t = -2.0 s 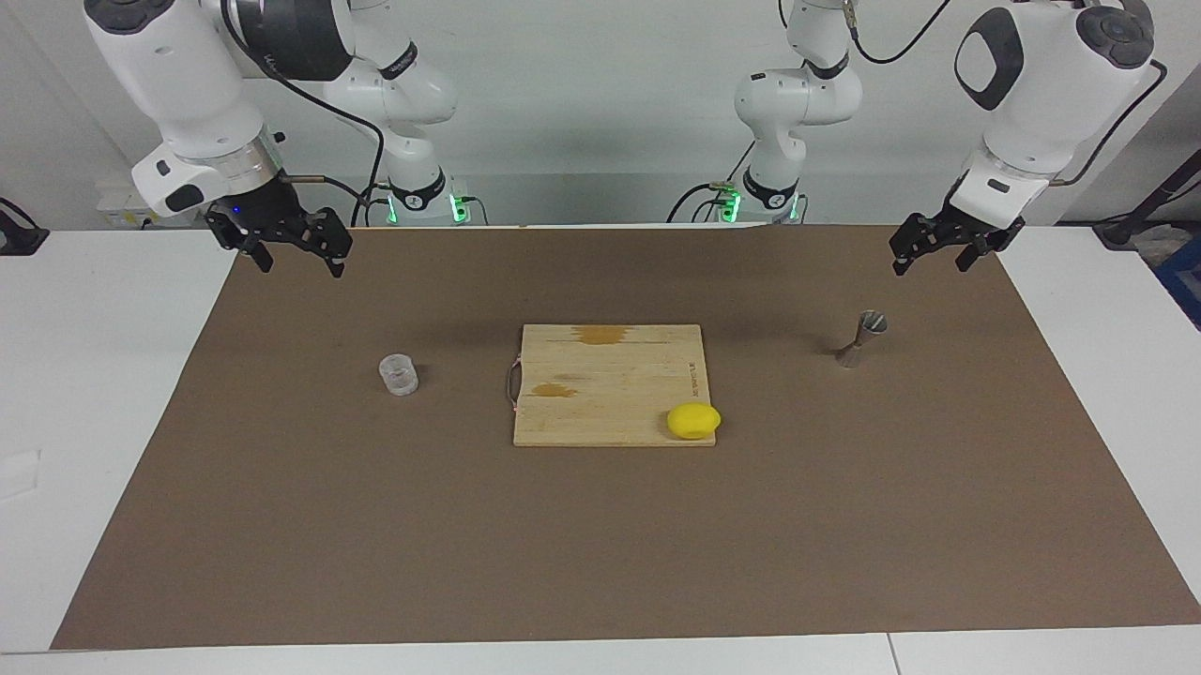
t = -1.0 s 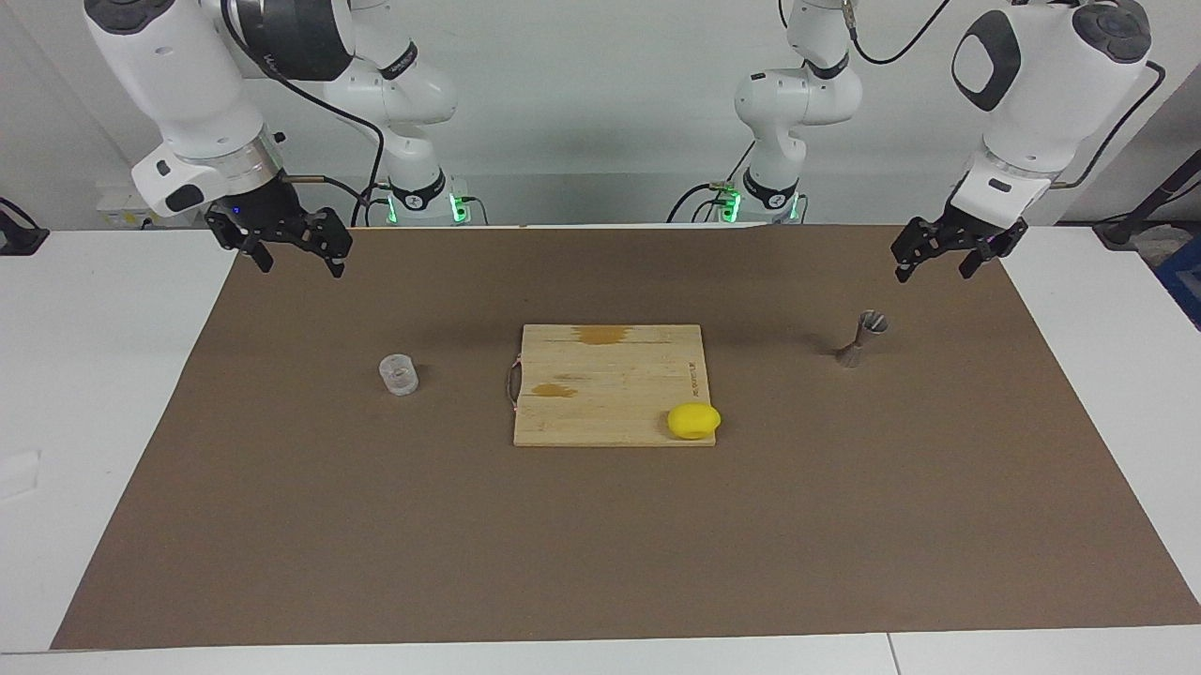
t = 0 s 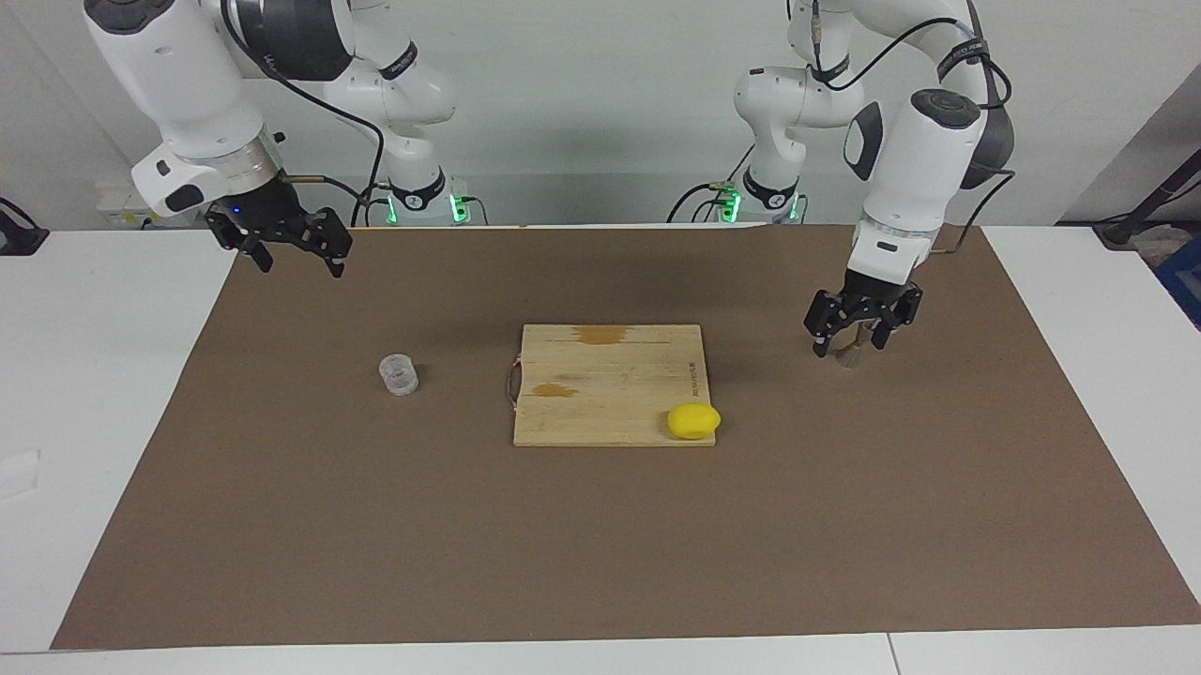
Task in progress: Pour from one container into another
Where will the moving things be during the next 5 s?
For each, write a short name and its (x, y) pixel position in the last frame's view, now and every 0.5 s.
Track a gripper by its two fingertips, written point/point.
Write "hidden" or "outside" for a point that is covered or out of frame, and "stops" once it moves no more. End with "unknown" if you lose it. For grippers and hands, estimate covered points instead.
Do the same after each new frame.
robot's left gripper: (822, 353)/(876, 345) (821, 343)/(874, 334) (823, 320)/(876, 310) (862, 319)/(906, 314) (909, 312)/(950, 322) (918, 310)/(956, 342) (906, 294)/(926, 341) (901, 288)/(917, 338) (887, 289)/(900, 337) (877, 294)/(894, 340) (861, 299)/(878, 344)

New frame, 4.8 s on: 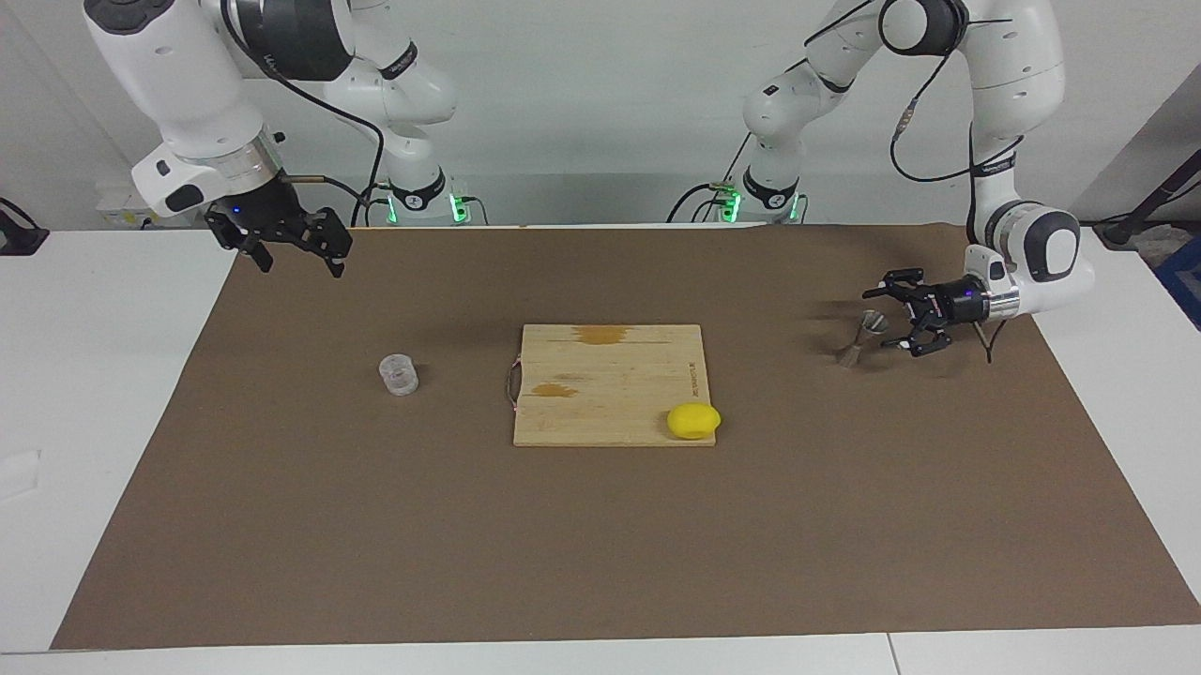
metal jigger: (861, 339) (861, 339) (861, 339) (861, 340) (864, 341) (838, 341) (773, 340) (691, 342) (613, 342) (573, 351) (582, 364)
robot's left gripper: (865, 298)/(882, 343) (861, 301)/(880, 346) (861, 307)/(879, 346) (861, 314)/(874, 343) (864, 317)/(876, 340) (853, 311)/(863, 336) (782, 310)/(787, 337) (693, 316)/(698, 345) (600, 319)/(607, 349) (566, 330)/(576, 355) (572, 342)/(583, 365)

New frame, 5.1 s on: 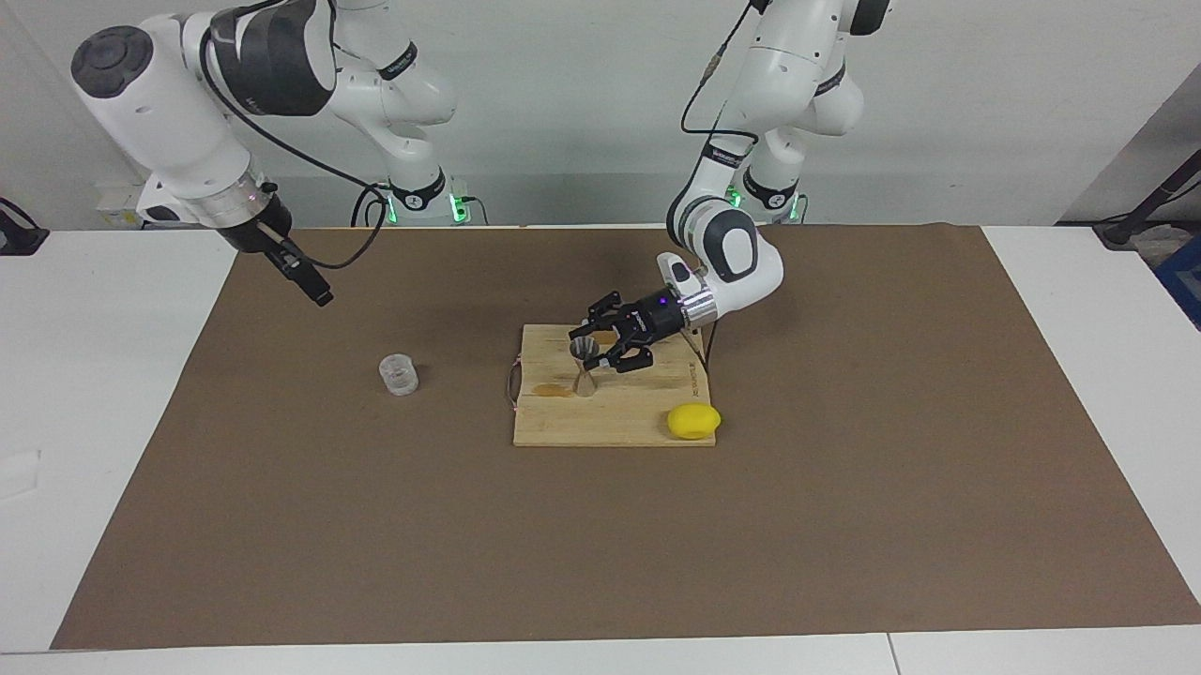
small clear plastic cup: (398, 375) (398, 375) (398, 375) (398, 375) (398, 375) (398, 375) (400, 375) (409, 369) (483, 359) (516, 355) (533, 349)
robot's left gripper: (572, 340)/(586, 367) (581, 333)/(603, 375) (632, 322)/(654, 362) (719, 321)/(737, 360) (804, 308)/(816, 350) (864, 314)/(878, 363) (884, 291)/(910, 343) (896, 258)/(941, 295) (931, 226)/(993, 245) (951, 238)/(1016, 245) (956, 248)/(1019, 245)
robot's right gripper: (291, 266)/(325, 301) (320, 313)/(335, 355) (344, 346)/(349, 389) (359, 358)/(359, 401) (379, 359)/(380, 400) (396, 361)/(399, 396) (401, 368)/(402, 391) (426, 359)/(426, 382) (481, 354)/(481, 379) (513, 353)/(514, 377) (531, 340)/(538, 363)

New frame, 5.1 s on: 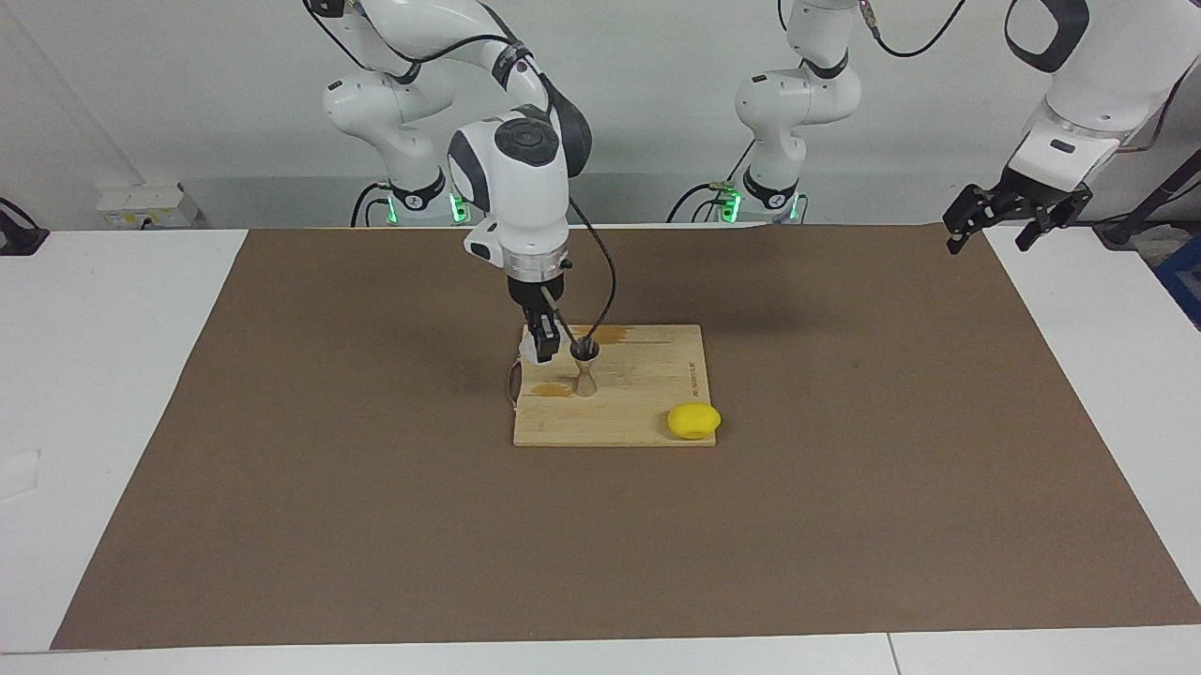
small clear plastic cup: (537, 347) (549, 340) (546, 345) (547, 346) (547, 346) (549, 346) (553, 345) (558, 342) (560, 341) (561, 339) (548, 344)
robot's left gripper: (957, 249)/(1020, 246) (958, 252)/(1019, 247) (955, 253)/(1016, 247) (938, 255)/(1001, 251) (939, 269)/(1000, 262) (930, 281)/(991, 274) (930, 268)/(989, 261) (937, 266)/(996, 258) stops
robot's right gripper: (535, 337)/(543, 359) (543, 333)/(555, 353) (538, 340)/(553, 358) (540, 343)/(559, 361) (537, 348)/(558, 364) (540, 348)/(562, 363) (543, 348)/(565, 362) (548, 345)/(571, 359) (553, 342)/(576, 356) (554, 339)/(574, 354) (543, 340)/(558, 358)

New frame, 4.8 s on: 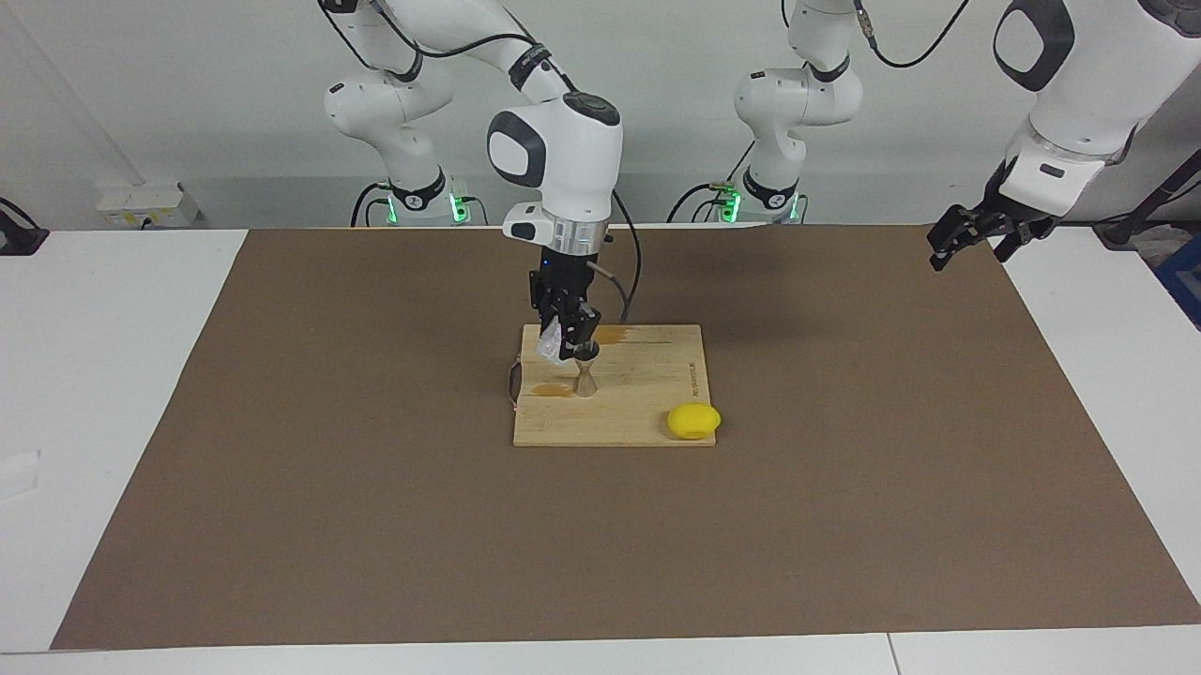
small clear plastic cup: (554, 341) (534, 349) (498, 359) (437, 367) (410, 369) stops
robot's left gripper: (939, 265)/(998, 257) (939, 265)/(998, 257) (938, 265)/(997, 257) (934, 265)/(993, 257) (934, 265)/(993, 257) (933, 265)/(992, 258) (932, 265)/(991, 258) (931, 265)/(991, 258) (931, 265)/(991, 258) (930, 266)/(989, 258) (916, 266)/(975, 261)
robot's right gripper: (547, 340)/(564, 357) (534, 342)/(542, 363) (494, 355)/(495, 379) (439, 363)/(440, 386) (401, 363)/(404, 384) (398, 357)/(402, 387) (381, 337)/(387, 376) (366, 319)/(395, 347) (337, 303)/(391, 314) (287, 283)/(351, 293) (291, 274)/(355, 283)

